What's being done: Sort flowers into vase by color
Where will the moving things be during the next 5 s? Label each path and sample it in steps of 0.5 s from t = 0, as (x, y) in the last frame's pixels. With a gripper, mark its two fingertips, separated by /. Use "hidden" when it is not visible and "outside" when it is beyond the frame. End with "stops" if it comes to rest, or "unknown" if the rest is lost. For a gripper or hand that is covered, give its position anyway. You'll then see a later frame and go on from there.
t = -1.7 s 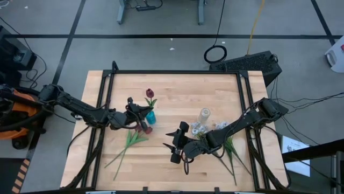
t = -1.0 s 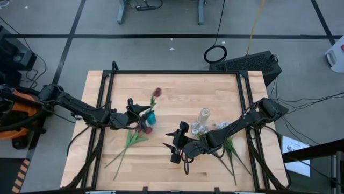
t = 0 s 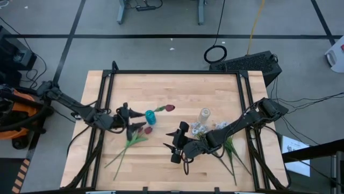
dark red tulip: (131, 144) (131, 144) (131, 144) (131, 144) (130, 144) (130, 143) (131, 143) (135, 144) (141, 143) (146, 140) (150, 137)
robot's left gripper: (145, 115)/(147, 123) (139, 131)/(139, 138) (130, 140)/(131, 147) (121, 147)/(124, 153) (120, 146)/(122, 151) (121, 145)/(123, 149) (123, 147)/(123, 148) (126, 150)/(126, 151) (134, 146)/(135, 146) (144, 140)/(144, 141) (149, 141)/(149, 141)
robot's right gripper: (163, 142)/(166, 134) (163, 143)/(166, 135) (163, 143)/(166, 135) (163, 143)/(166, 135) (163, 143)/(166, 135) (163, 143)/(166, 135) (163, 143)/(166, 135) (163, 143)/(166, 135) (166, 148)/(167, 140) (157, 157)/(158, 148) (150, 152)/(151, 142)

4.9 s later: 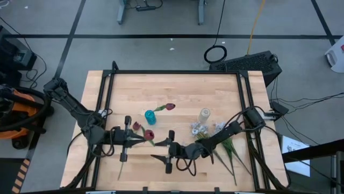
dark red tulip: (150, 138) (152, 135) (155, 132) (157, 129) (156, 129) (154, 129) (153, 127) (154, 123) (135, 102) (128, 95) (130, 95)
robot's left gripper: (148, 139)/(148, 140) (155, 146)/(155, 147) (156, 145)/(156, 146) (157, 135)/(157, 138) (156, 126)/(157, 134) (156, 123)/(158, 131) (158, 127)/(159, 131) (157, 125)/(157, 126) (143, 101)/(143, 101) (138, 99)/(138, 100) (139, 99)/(139, 99)
robot's right gripper: (150, 154)/(152, 144) (149, 151)/(150, 140) (149, 146)/(150, 146) (150, 143)/(150, 143) (154, 132)/(154, 132) (155, 131)/(155, 131) (155, 129)/(155, 129) (154, 134)/(156, 131) (155, 145)/(159, 136) (156, 148)/(160, 140) (156, 149)/(160, 140)

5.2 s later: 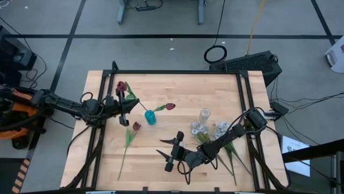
dark red tulip: (130, 95) (132, 96) (133, 97) (137, 99) (141, 100) (145, 102) (148, 104) (152, 105) stops
robot's left gripper: (139, 100)/(139, 100) (139, 101)/(139, 101) (140, 101)/(140, 101) (142, 102)/(142, 103) (145, 104)/(146, 105) (147, 105)/(147, 106) (147, 104)/(148, 107) (147, 103)/(148, 108) (148, 104)/(150, 110) (149, 102)/(152, 111) (152, 104)/(155, 111)

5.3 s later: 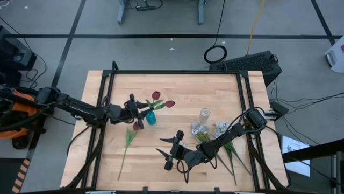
robot's left gripper: (153, 104)/(154, 108) (152, 103)/(153, 104) (152, 101)/(152, 103) (150, 101)/(153, 107) (146, 106)/(149, 115) (143, 117)/(144, 127) (140, 128)/(139, 138) (133, 141)/(133, 150) (127, 150)/(130, 156) (123, 149)/(128, 154) (124, 148)/(129, 152)
robot's right gripper: (156, 147)/(160, 139) (156, 148)/(160, 139) (156, 148)/(160, 139) (157, 148)/(160, 139) (157, 148)/(161, 140) (162, 153)/(165, 144) (175, 156)/(176, 147) (180, 150)/(182, 141) (179, 145)/(182, 137) (177, 143)/(181, 134) (176, 139)/(179, 130)

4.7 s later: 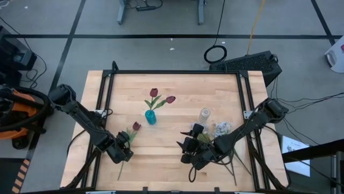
dark red tulip: (127, 147) (127, 147) (128, 147) (130, 148) (136, 146) (147, 142) (152, 139) (152, 139) (152, 139) (152, 141) (153, 143)
robot's left gripper: (123, 148)/(129, 154) (124, 148)/(128, 151) (126, 148)/(127, 148) (126, 149)/(126, 149) (133, 150)/(133, 150) (146, 143)/(146, 143) (158, 136)/(158, 137) (163, 129)/(163, 129) (163, 135)/(163, 135) (162, 141)/(162, 141) (163, 142)/(163, 142)
robot's right gripper: (177, 141)/(180, 133) (176, 138)/(179, 130) (176, 138)/(179, 130) (176, 138)/(179, 130) (176, 142)/(179, 133) (169, 153)/(172, 144) (160, 159)/(163, 151) (163, 158)/(165, 149) (166, 148)/(170, 136) (161, 149)/(163, 139) (162, 145)/(163, 143)

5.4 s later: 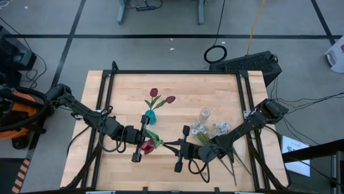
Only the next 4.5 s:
dark red tulip: (153, 143) (152, 148) (152, 143) (151, 137) (151, 138) (151, 136) (145, 126) (137, 117) (128, 108) (123, 102)
robot's left gripper: (163, 141)/(163, 142) (164, 136)/(163, 144) (165, 131)/(164, 140) (167, 131)/(167, 139) (167, 131)/(167, 136) (167, 133)/(167, 133) (157, 118)/(157, 118) (147, 113)/(147, 113) (139, 108)/(140, 109) (137, 101)/(137, 102)
robot's right gripper: (163, 144)/(163, 144) (165, 140)/(165, 140) (167, 135)/(167, 135) (167, 131)/(167, 131) (168, 129)/(168, 129) (168, 129)/(169, 129) (169, 139)/(173, 131) (174, 144)/(178, 135) (174, 143)/(178, 134) (173, 140)/(177, 132)

